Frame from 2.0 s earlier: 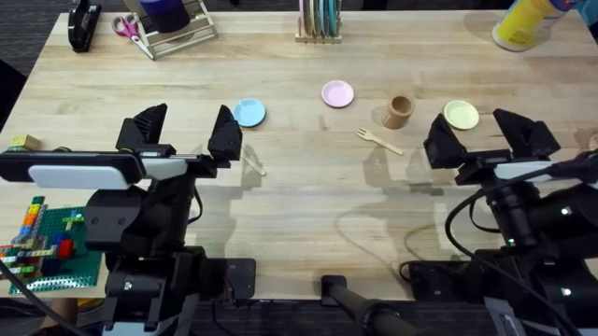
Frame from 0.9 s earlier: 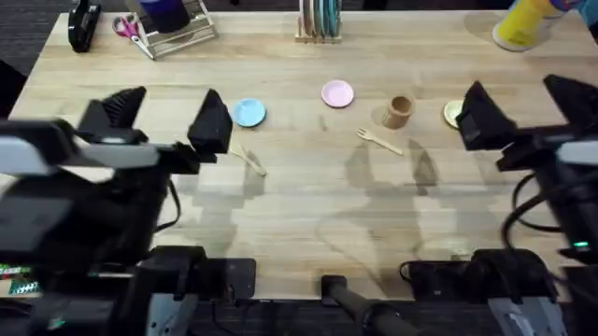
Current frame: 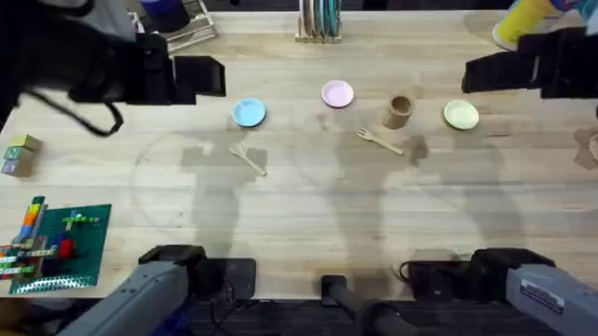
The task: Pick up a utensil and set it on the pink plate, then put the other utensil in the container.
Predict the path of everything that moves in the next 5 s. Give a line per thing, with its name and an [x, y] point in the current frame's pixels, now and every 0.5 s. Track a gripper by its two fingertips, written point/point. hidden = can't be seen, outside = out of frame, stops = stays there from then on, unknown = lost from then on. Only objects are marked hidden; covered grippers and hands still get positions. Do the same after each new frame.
wooden spoon: [248, 160] [248, 160] [248, 160] [248, 160] [248, 160] [248, 160] [248, 160] [248, 159] [250, 156] [253, 143] [262, 113]
robot's left gripper: [147, 88]/[208, 87] [163, 97]/[218, 95] [176, 134]/[226, 107] [212, 161]/[253, 134] [225, 170]/[260, 144] [222, 166]/[257, 140] [227, 170]/[259, 148] [248, 154]/[249, 153] [248, 153]/[249, 153] [251, 140]/[251, 140] [259, 104]/[259, 104]
robot's right gripper: [470, 82]/[530, 81] [459, 83]/[516, 81] stops

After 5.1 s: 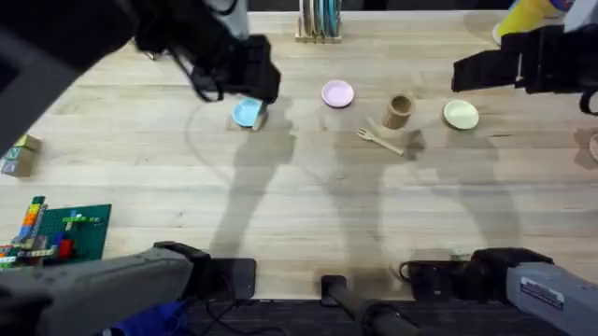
wooden spoon: [263, 107] [309, 86] [326, 89] [333, 86] [334, 85] [331, 80] [329, 76] [326, 73] stops
robot's left gripper: [266, 96]/[266, 96] [315, 78]/[315, 78] [332, 83]/[332, 83] [338, 80]/[338, 80] [339, 85]/[339, 85] [325, 82]/[355, 88] [324, 74]/[360, 82] [318, 61]/[356, 70] [297, 52]/[339, 61] [302, 32]/[347, 33] [306, 21]/[351, 14]

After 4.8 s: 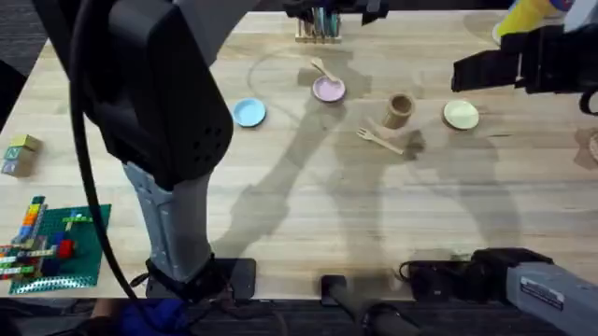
wooden spoon: [325, 71] [325, 71] [325, 71] [323, 71] [321, 70] [318, 66] [321, 59] [331, 77] [330, 77] [329, 82] [330, 87]
robot's left gripper: [314, 18]/[361, 17] [299, 41]/[337, 32] [305, 71]/[339, 63] [312, 72]/[328, 67] [320, 70]/[320, 70] [319, 70]/[319, 70] [312, 58]/[312, 58] [332, 77]/[332, 77] [331, 77]/[331, 77] [331, 81]/[331, 81] [320, 78]/[342, 83]

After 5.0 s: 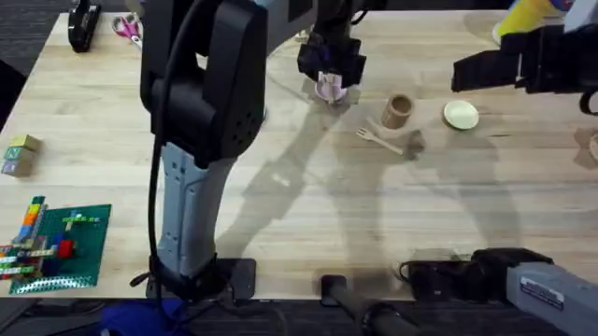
robot's left gripper: [320, 78]/[342, 83] [309, 82]/[346, 91] [301, 55]/[345, 69] [277, 71]/[322, 85] [282, 67]/[306, 88] [298, 57]/[306, 98] stops
robot's right gripper: [459, 82]/[517, 80] [459, 82]/[517, 80] [459, 82]/[517, 80] [459, 82]/[517, 80] [459, 82]/[517, 80] [459, 82]/[517, 80] [457, 94]/[514, 88] [424, 130]/[469, 104] [388, 157]/[420, 129] [365, 156]/[390, 130] [360, 155]/[384, 130]

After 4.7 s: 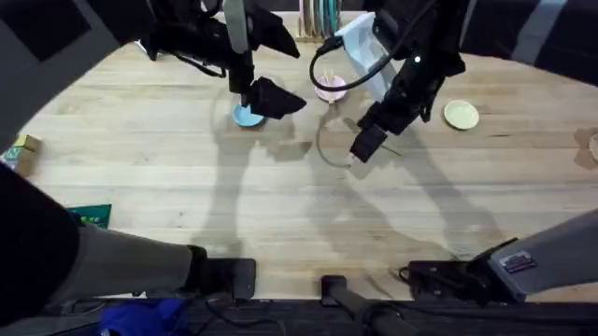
wooden fork: [378, 141] [378, 141] [378, 141] [378, 142] [372, 146] [370, 148] [376, 138] [401, 88] [461, 57] [533, 35] [558, 8]
robot's right gripper: [363, 155]/[388, 130] [358, 155]/[383, 131] [357, 154]/[381, 129] [352, 157]/[376, 132] [360, 154]/[374, 139] [368, 149]/[368, 149] [366, 132]/[367, 132] [393, 71]/[393, 71] [452, 39]/[453, 39] [532, 1]/[532, 1] outside

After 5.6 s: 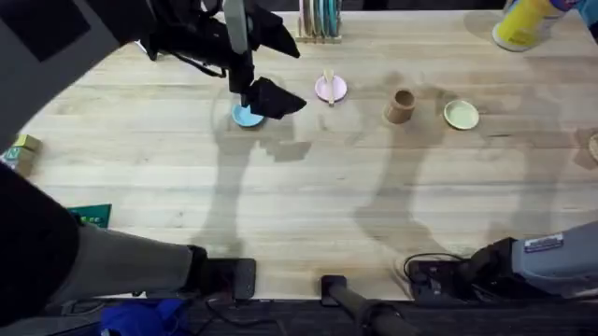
wooden fork: hidden hidden [459, 18] [441, 38] [422, 62] [413, 80] [406, 96] [405, 103] stops
robot's right gripper: outside outside [464, 6]/[464, 6] [438, 36]/[438, 36] [425, 58]/[425, 58] [412, 76]/[412, 76] [407, 92]/[407, 92] [408, 96]/[407, 89] [415, 111]/[405, 78] [438, 68]/[431, 30] [432, 20]/outside

